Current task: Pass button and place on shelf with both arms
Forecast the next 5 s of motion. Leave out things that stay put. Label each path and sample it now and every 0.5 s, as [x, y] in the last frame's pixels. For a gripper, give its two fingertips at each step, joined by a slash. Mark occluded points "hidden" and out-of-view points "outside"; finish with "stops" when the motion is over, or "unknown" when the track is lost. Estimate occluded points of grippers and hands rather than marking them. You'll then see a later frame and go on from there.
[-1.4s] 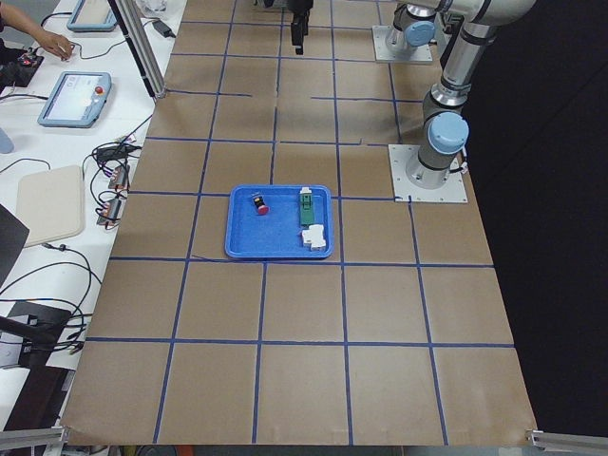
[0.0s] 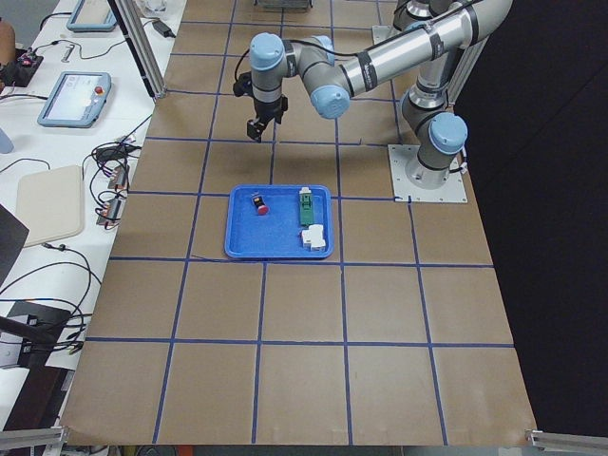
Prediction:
robot's left gripper: [260, 141]/[278, 124] [246, 180]/[269, 166] [244, 198]/[268, 188] [256, 208]/[280, 199] [254, 207]/[279, 199] [254, 209]/[278, 201] [257, 208]/[272, 203] [254, 200]/[265, 197] [251, 157]/[263, 155] [260, 90]/[271, 91] [272, 40]/[282, 41]

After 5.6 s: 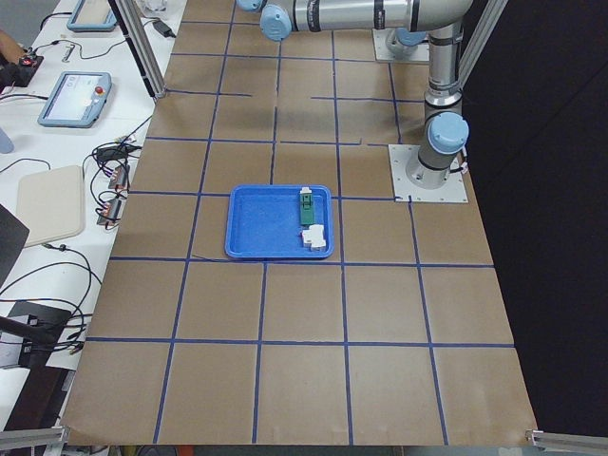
robot's left gripper: [287, 2]/[297, 3] outside outside outside outside outside outside outside [270, 10]/[295, 3] [265, 30]/[291, 19] [272, 47]/[294, 28]

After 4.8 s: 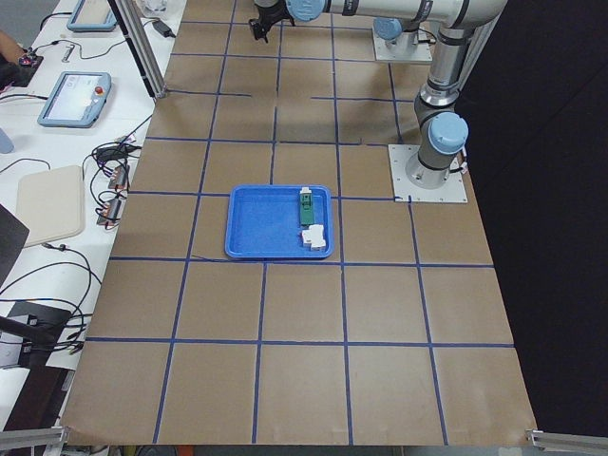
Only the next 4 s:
robot's left gripper: [268, 41]/[292, 25] [279, 51]/[296, 30] [289, 56]/[298, 32] [291, 64]/[296, 41] [288, 63]/[290, 42] [282, 58]/[285, 38] [287, 60]/[290, 41] stops

